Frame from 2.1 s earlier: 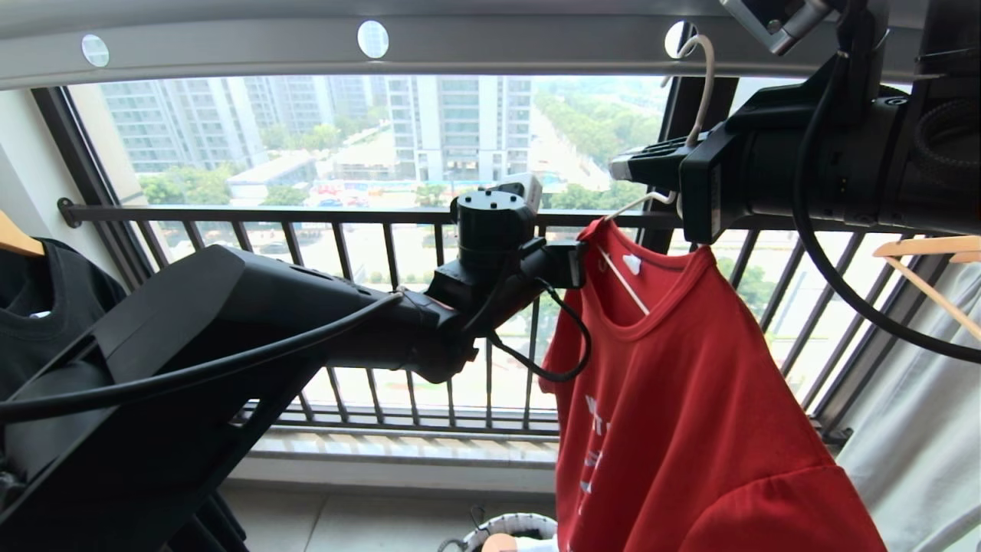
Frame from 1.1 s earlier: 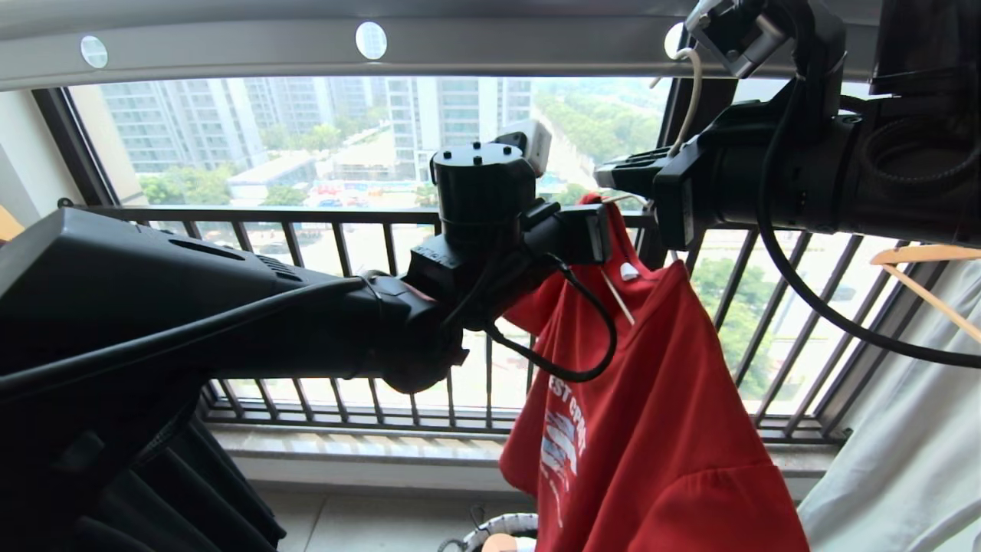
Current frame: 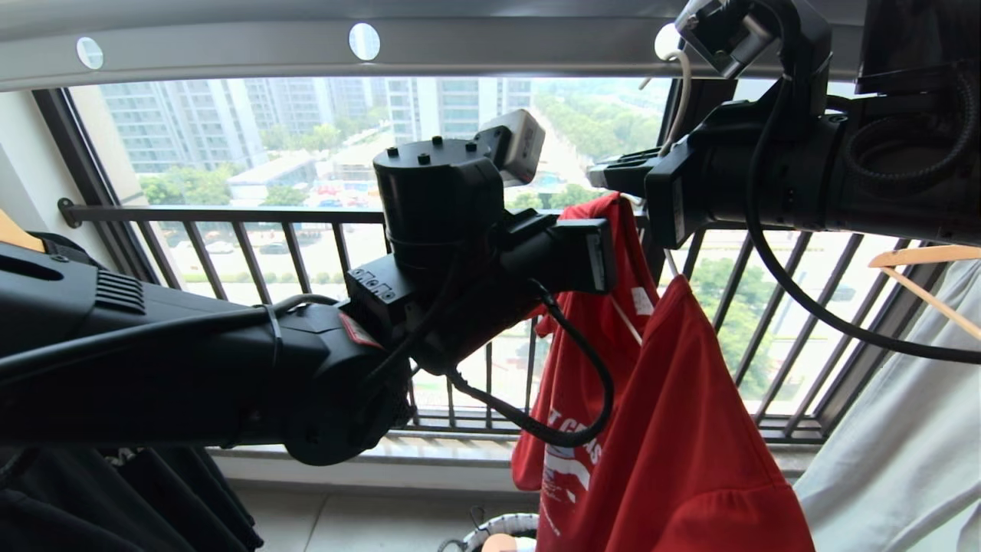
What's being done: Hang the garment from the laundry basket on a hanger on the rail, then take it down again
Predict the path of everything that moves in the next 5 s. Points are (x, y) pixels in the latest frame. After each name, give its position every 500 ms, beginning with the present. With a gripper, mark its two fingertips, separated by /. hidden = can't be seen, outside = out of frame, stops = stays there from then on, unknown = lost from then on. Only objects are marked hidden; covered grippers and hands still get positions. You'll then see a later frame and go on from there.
red printed T-shirt: (653, 422) (650, 422) (658, 419) (661, 417) (665, 419) (666, 419) (653, 415) (621, 403) (604, 397) (614, 401) (633, 409)
white wire hanger: (645, 245) (647, 245) (651, 247) (656, 250) (661, 251) (660, 251) (646, 248) (615, 235) (602, 229) (611, 231) (637, 240)
robot's left gripper: (609, 218)/(613, 218) (577, 217)/(630, 216) (534, 240)/(606, 242) (533, 242)/(537, 242) (543, 227)/(546, 227) (539, 243)/(542, 243) (533, 248)/(535, 248) (523, 260)/(525, 260) (513, 252)/(515, 252) (550, 237)/(552, 236) (549, 218)/(593, 208)
robot's right gripper: (597, 178)/(602, 174) (598, 177)/(603, 173) (600, 175)/(605, 172) (606, 172)/(611, 168) (609, 169)/(614, 165) (611, 172)/(616, 168) (601, 184)/(636, 157) (635, 217)/(693, 165) (717, 221)/(761, 181) (752, 197)/(754, 196) (760, 189)/(762, 188)

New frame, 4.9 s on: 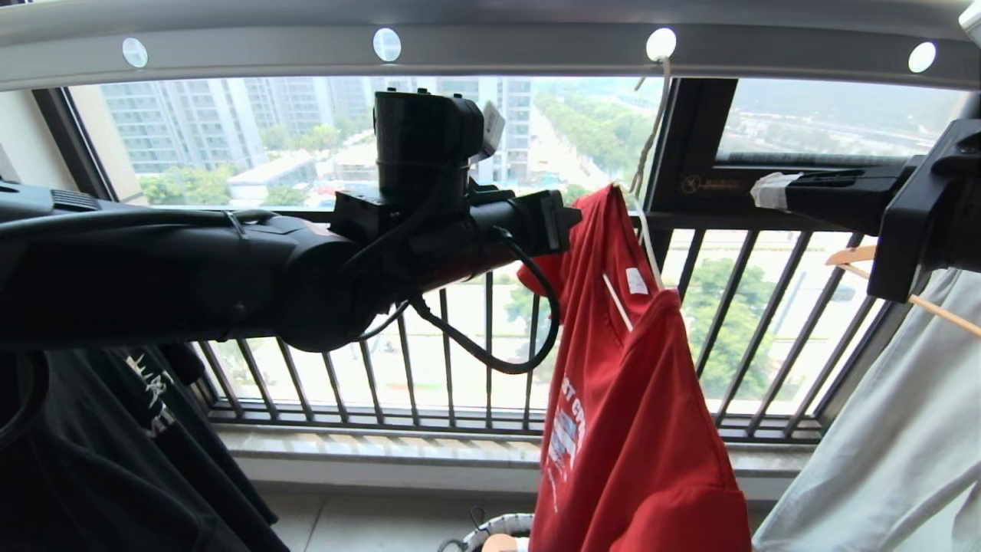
red printed T-shirt: (630, 408) (649, 414) (641, 414) (608, 401) (587, 396) (587, 399) (607, 402) (608, 405) (610, 401) (622, 396) (626, 379)
white wire hanger: (635, 239) (648, 245) (642, 242) (612, 231) (598, 226) (608, 231) (628, 240) (638, 245) (630, 238) (627, 231) (622, 223)
robot's left gripper: (548, 219)/(586, 211) (572, 229)/(608, 216) (610, 221)/(613, 220) (611, 218)/(614, 217) (585, 197)/(588, 196) (580, 202)/(583, 201) (590, 209)/(592, 208) (608, 233)/(611, 232) (634, 236)/(637, 236) (629, 214)/(632, 213) (603, 219)/(606, 219)
robot's right gripper: (759, 190)/(761, 189) (770, 184)/(771, 183) (777, 170)/(778, 169) (784, 163)/(785, 161) (793, 157)/(795, 155) (800, 153)/(802, 152) (809, 148)/(811, 147) (810, 148)/(812, 147) (806, 154)/(807, 153) (813, 160)/(814, 159) (820, 159)/(822, 158)

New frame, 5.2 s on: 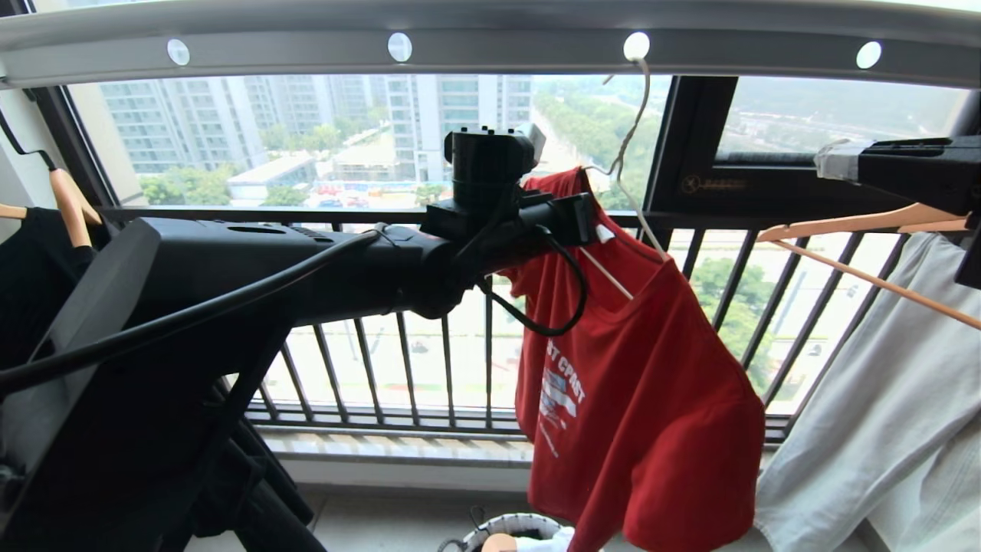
red printed T-shirt: (628, 373) (607, 357) (607, 365) (650, 386) (675, 400) (683, 406) (678, 398) (635, 381) (625, 379) (666, 396) (678, 402)
white wire hanger: (621, 219) (605, 211) (602, 215) (631, 230) (657, 242) (667, 247) (654, 239) (623, 230) (615, 228) (646, 240) (663, 247)
robot's left gripper: (593, 210)/(595, 209) (557, 207)/(559, 206) (570, 197)/(573, 197) (598, 209)/(601, 208) (593, 258)/(596, 258) (593, 250)/(597, 249) (537, 274)/(541, 274) (469, 277)/(473, 277) (303, 344)/(305, 344) outside outside
robot's right gripper: (820, 159)/(822, 158) (820, 160)/(821, 159) (825, 157)/(826, 156) (838, 151)/(839, 150) (849, 143)/(851, 142) (852, 140)/(853, 138) (850, 188)/(851, 187) (893, 192)/(894, 190) outside outside outside

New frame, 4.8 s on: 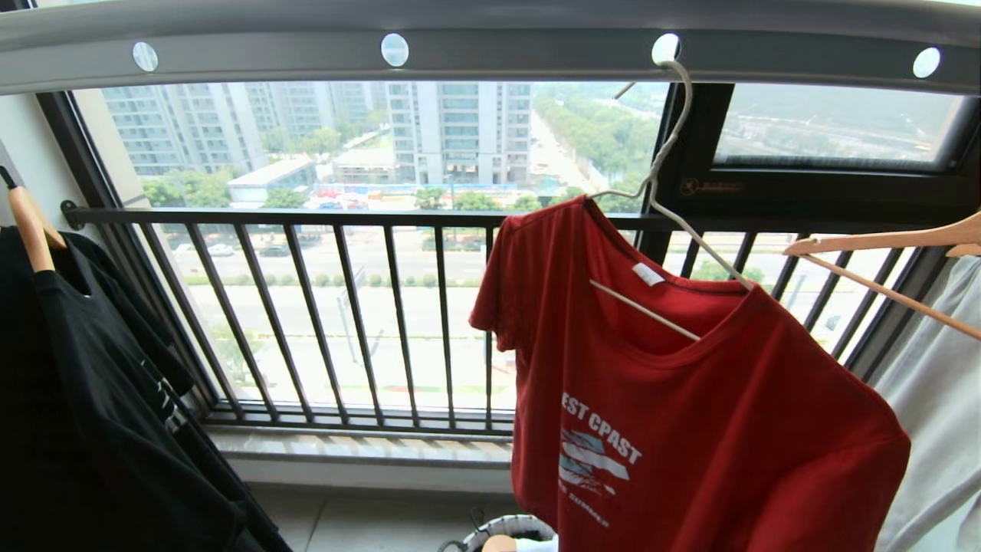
red printed T-shirt: (684, 402) (672, 401) (674, 396) (644, 383) (624, 375) (664, 392) (679, 403) (668, 399) (652, 391) (635, 383) (641, 383)
white wire hanger: (665, 247) (660, 246) (648, 241) (628, 233) (614, 227) (644, 237) (664, 246) (655, 244) (640, 237) (625, 231) (627, 231)

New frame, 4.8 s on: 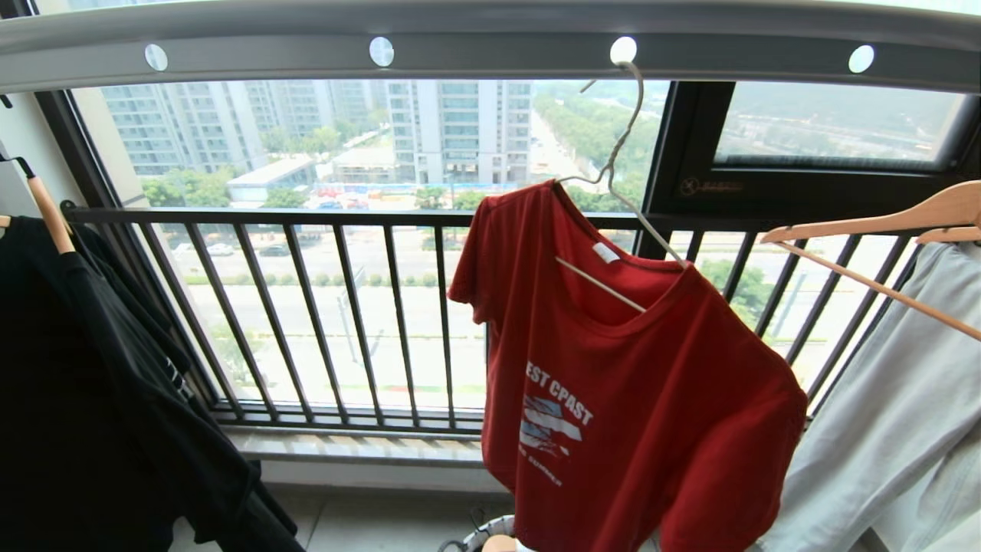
red printed T-shirt: (625, 379) (663, 390) (684, 401) (664, 400) (652, 394) (641, 387) (641, 386) (669, 393) (676, 396) (653, 391) (641, 388)
white wire hanger: (616, 227) (643, 237) (664, 245) (651, 245) (634, 238) (622, 232) (626, 231) (651, 238) (656, 240) (638, 236) (626, 233)
robot's right gripper: outside outside outside outside outside outside (800, 181)/(818, 173) (661, 161)/(704, 154) (630, 190)/(682, 181) (612, 188)/(673, 180) (601, 192)/(671, 180)

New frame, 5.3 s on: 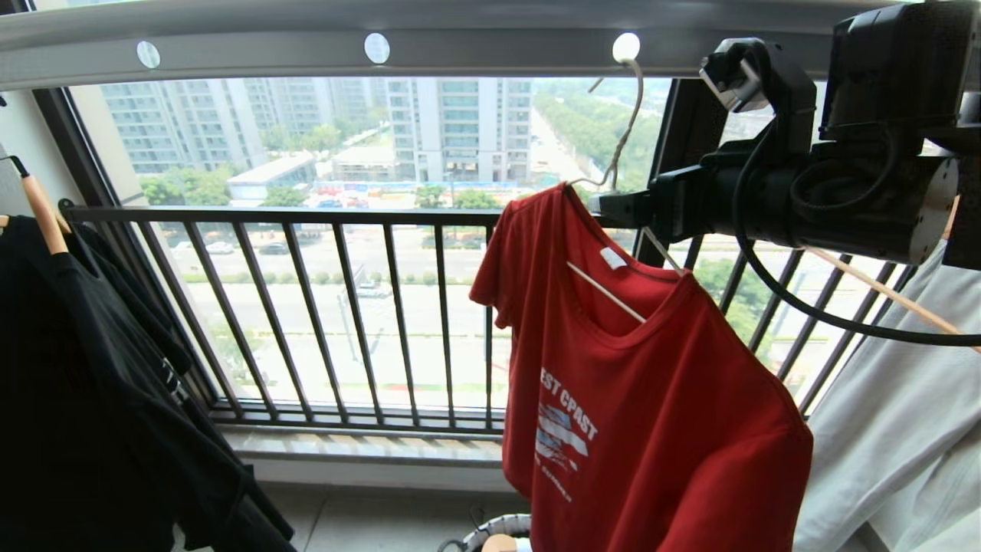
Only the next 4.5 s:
red printed T-shirt: (638, 386) (633, 382) (625, 371) (633, 373) (617, 376) (620, 375) (641, 373) (639, 349) (632, 359) (613, 335)
white wire hanger: (621, 232) (624, 230) (626, 227) (632, 228) (625, 228) (629, 228) (642, 227) (649, 211) (644, 225) (640, 205)
robot's right gripper: (593, 200)/(669, 181) (582, 197)/(669, 173) (583, 205)/(670, 181) (581, 192)/(670, 170) (595, 191)/(654, 177) (615, 183)/(619, 182) (622, 178)/(627, 177) (630, 159)/(634, 158) (625, 184)/(630, 183) (621, 164)/(626, 163)

